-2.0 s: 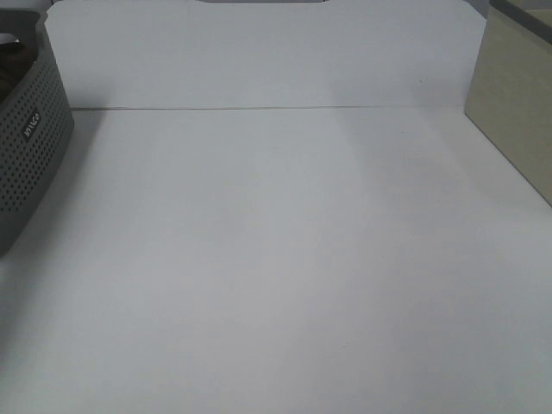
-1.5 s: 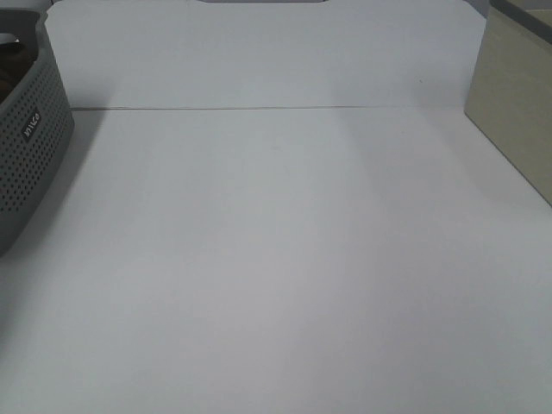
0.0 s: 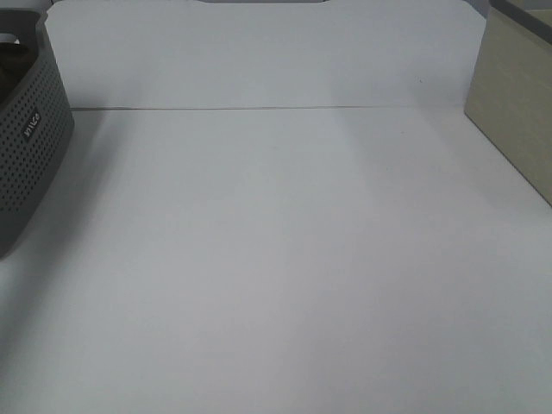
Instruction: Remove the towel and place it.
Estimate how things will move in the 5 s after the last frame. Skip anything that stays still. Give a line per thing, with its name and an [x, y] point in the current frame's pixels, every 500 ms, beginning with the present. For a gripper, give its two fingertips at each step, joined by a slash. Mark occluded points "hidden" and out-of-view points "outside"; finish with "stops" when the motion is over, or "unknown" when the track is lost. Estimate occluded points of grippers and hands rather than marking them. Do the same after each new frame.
brown towel: [12, 67] [17, 58] [56, 52] [129, 67] [194, 96] [259, 125] [316, 151] stops
right gripper: outside outside outside outside outside outside [354, 156]/[358, 109] [372, 143]/[375, 97] [398, 105]/[413, 57] [372, 78]/[378, 52] [385, 56]/[384, 29]

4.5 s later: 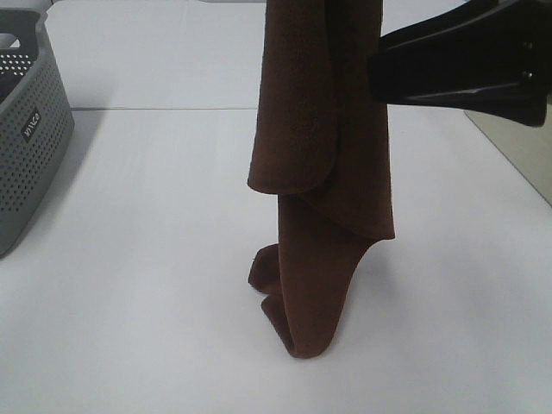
brown towel: [322, 151] [319, 151] [323, 151] [336, 151] [346, 150] [364, 146] [379, 144] [388, 143] [398, 127] [380, 108] [326, 93]
right gripper: [371, 79]/[378, 53] [386, 58]/[384, 30] [378, 41]/[379, 24] [367, 52]/[374, 40] [358, 60]/[369, 51] [352, 97]/[365, 85] [350, 127]/[362, 116] [381, 135]/[385, 127] [433, 131]/[435, 122] outside outside

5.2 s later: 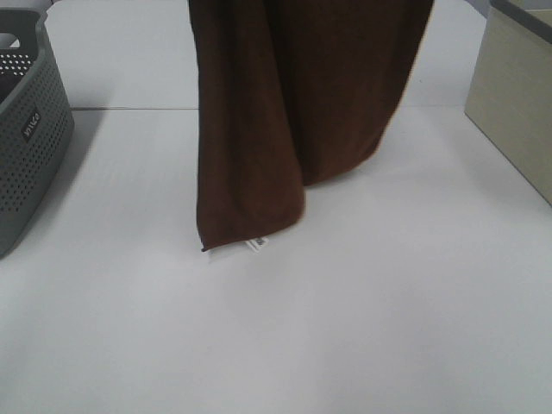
brown towel: [298, 86] [302, 62] [287, 54] [258, 48] [265, 50] [302, 52] [280, 59] [291, 64] [306, 72] [292, 80] [270, 99]

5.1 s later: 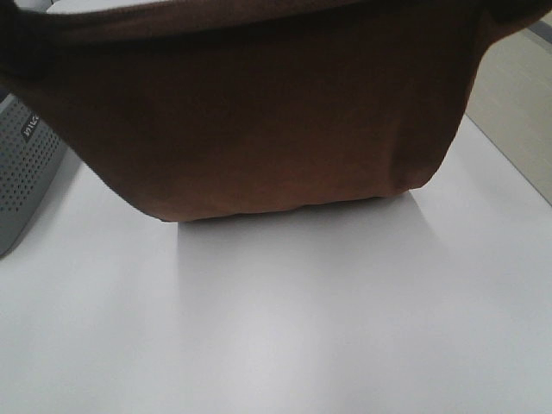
brown towel: [263, 105] [287, 199] [286, 263] [289, 287] [291, 298] stops
left gripper: [41, 62]/[47, 52] [37, 238]/[40, 228] [36, 336]/[41, 326] outside outside outside outside outside outside outside outside
right gripper: [499, 14]/[493, 5] [531, 155]/[527, 144] [535, 319]/[531, 309] [519, 371]/[513, 362] outside outside outside outside outside outside [543, 286]/[467, 277]

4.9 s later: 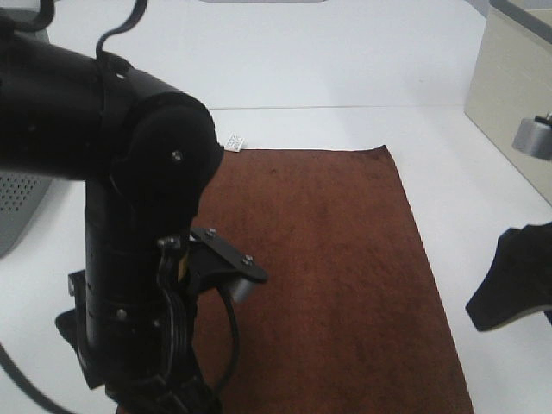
brown towel: [292, 298] [292, 298] [292, 298] [292, 298] [292, 298] [292, 298] [292, 298] [292, 298] [292, 297] [295, 285] [294, 269]
left gripper: outside [92, 199]/[163, 218] [67, 141]/[135, 143] [115, 144]/[173, 144] [137, 163]/[190, 161] [151, 166]/[200, 163] [172, 162]/[216, 158] [204, 163]/[224, 162] [211, 163]/[216, 161] [202, 141]/[208, 139] [203, 96]/[208, 94]
right gripper: [550, 332]/[474, 321] [521, 167]/[448, 165] [467, 126]/[408, 124] [442, 143]/[392, 139] [429, 162]/[382, 159] [417, 166]/[372, 161] [402, 166]/[361, 160] [377, 166]/[355, 168] [371, 165]/[366, 165] [364, 131]/[359, 131] [362, 102]/[357, 101]

